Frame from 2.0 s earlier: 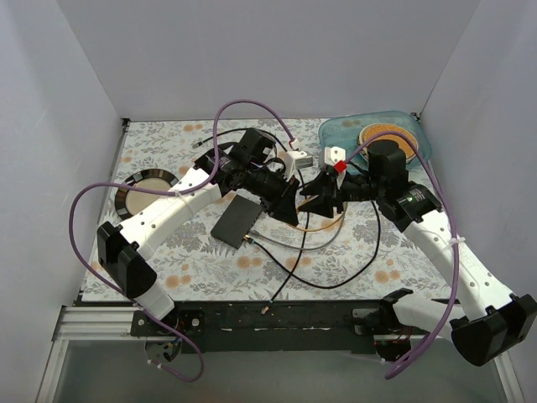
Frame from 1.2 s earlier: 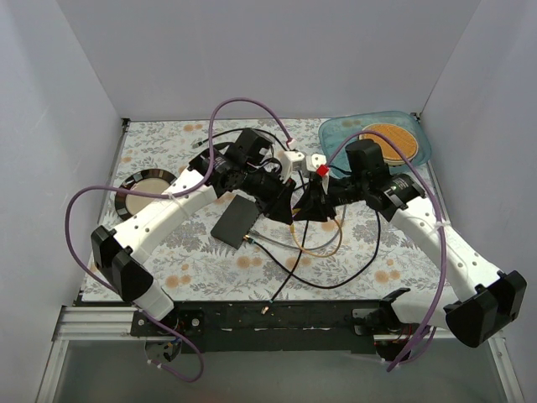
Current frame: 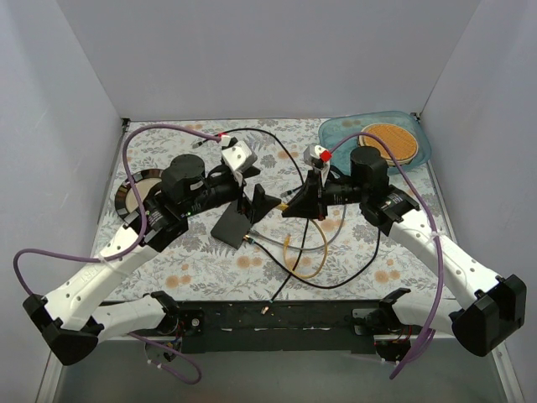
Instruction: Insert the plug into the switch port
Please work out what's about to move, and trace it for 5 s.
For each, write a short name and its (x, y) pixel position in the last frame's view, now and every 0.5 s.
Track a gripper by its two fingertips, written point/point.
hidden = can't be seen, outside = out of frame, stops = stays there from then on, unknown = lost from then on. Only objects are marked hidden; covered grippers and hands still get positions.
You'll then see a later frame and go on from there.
yellow network cable: (305, 246) (305, 247) (306, 252) (308, 259) (312, 259) (312, 259) (312, 259) (308, 259) (300, 260) (296, 266) (295, 266)
robot's left gripper: (260, 171)/(282, 199) (280, 195)/(285, 210) (288, 207)/(290, 213) (292, 192)/(293, 194) (277, 198)/(290, 207) (268, 200)/(291, 210) (265, 195)/(288, 205) (261, 194)/(285, 204) (273, 197)/(293, 204) (285, 200)/(301, 206) (296, 201)/(305, 204)
robot's right gripper: (282, 211)/(282, 211) (281, 213)/(281, 213) (284, 212)/(284, 212) (298, 211)/(307, 187) (305, 204)/(322, 185) (315, 219)/(333, 209) (322, 226)/(331, 222) (319, 219)/(322, 217) (296, 214)/(298, 210) (294, 218)/(295, 215) (294, 217)/(295, 214)

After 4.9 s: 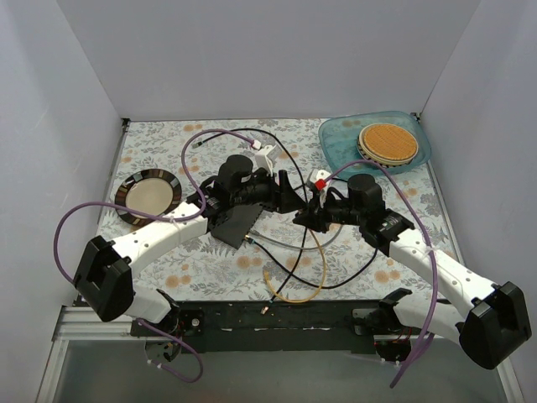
yellow network cable: (295, 267) (297, 261) (299, 255) (294, 251) (297, 259) (298, 253) (295, 254) stops
robot's left gripper: (295, 201)/(306, 204) (302, 203)/(305, 204) (293, 197)/(295, 197) (284, 196)/(286, 196) (290, 204)/(292, 205) (290, 193)/(292, 193) (290, 196)/(292, 196) (290, 196)/(292, 196) (290, 195)/(292, 196) (280, 191)/(299, 197) (243, 169)/(266, 165)
robot's right gripper: (293, 219)/(294, 215) (294, 215)/(296, 212) (293, 220)/(304, 202) (295, 221)/(306, 199) (293, 220)/(299, 204) (291, 213)/(296, 202) (289, 206)/(293, 198) (288, 206)/(291, 201) (290, 205)/(292, 201) (289, 205)/(291, 202) (287, 207)/(289, 204)

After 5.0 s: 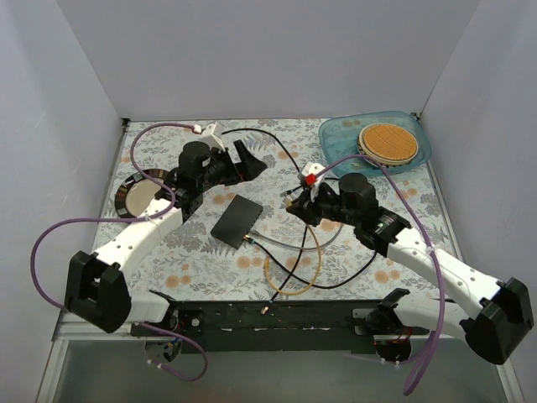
yellow network cable: (294, 255) (281, 262) (271, 264) (265, 261) (263, 261) (260, 260) stops
robot's left gripper: (243, 169)/(266, 165) (225, 186)/(247, 176) (223, 203)/(244, 195) (224, 205)/(243, 198) (224, 205)/(242, 197) (225, 205)/(241, 199) stops
robot's right gripper: (287, 208)/(289, 204) (274, 219)/(276, 216) (264, 228)/(266, 226) (259, 225)/(261, 223) (258, 228)/(260, 226) (256, 227)/(258, 224) stops

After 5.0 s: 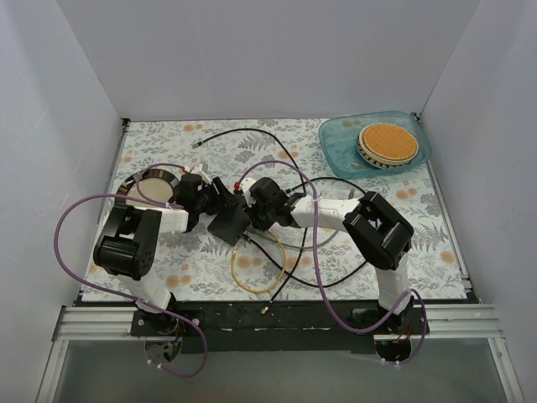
robot's left gripper: (229, 205)/(238, 201) (228, 204)/(238, 200) (229, 205)/(239, 201) (228, 205)/(241, 202) (227, 206)/(244, 201) (223, 211)/(244, 202) (223, 166)/(247, 157) (227, 177)/(250, 168) stops
robot's right gripper: (254, 224)/(256, 221) (253, 223)/(256, 220) (254, 221)/(256, 219) (253, 221)/(255, 219) (254, 223)/(255, 221) (246, 221)/(255, 211) (261, 204)/(280, 190) (288, 187)/(308, 178) (289, 166)/(303, 160) (294, 172)/(302, 169) (297, 167)/(297, 167)

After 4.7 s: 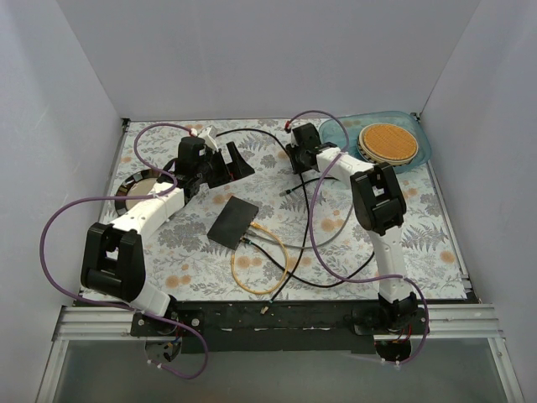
black network cable: (278, 199) (280, 197) (286, 179) (304, 133) (328, 114) (326, 183) (324, 196) stops
grey network cable: (310, 233) (310, 233) (310, 232) (313, 239) (317, 251) stops
robot's left gripper: (231, 178)/(253, 170) (231, 178)/(253, 170) (231, 177)/(253, 169) (234, 174)/(255, 167) (236, 172)/(256, 165) (237, 174)/(257, 166) (239, 175)/(258, 167) (228, 178)/(249, 169) (217, 180)/(237, 168) stops
robot's right gripper: (296, 170)/(301, 168) (297, 167)/(297, 167) (304, 138)/(304, 138) (331, 92)/(331, 92) (383, 79)/(383, 79) (351, 199)/(351, 199) (324, 212)/(340, 207) (269, 205)/(280, 198) (259, 219)/(270, 211) (262, 224)/(273, 217) (266, 229)/(275, 222)

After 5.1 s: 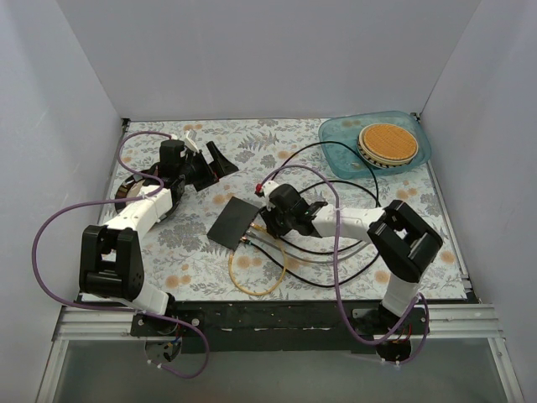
robot's left gripper: (217, 179)/(237, 168) (219, 179)/(237, 167) (221, 180)/(239, 169) (239, 189)/(254, 179) (273, 192)/(283, 188) (283, 195)/(286, 194) (284, 193)/(286, 193) stops
robot's right gripper: (269, 231)/(276, 225) (281, 235)/(285, 232) (280, 230)/(280, 230) (287, 217)/(287, 217) (290, 209)/(290, 209) (291, 208)/(291, 208) (285, 210)/(299, 202) (281, 205)/(292, 199) (282, 207)/(289, 203) (286, 202)/(286, 202) (282, 200)/(288, 197)

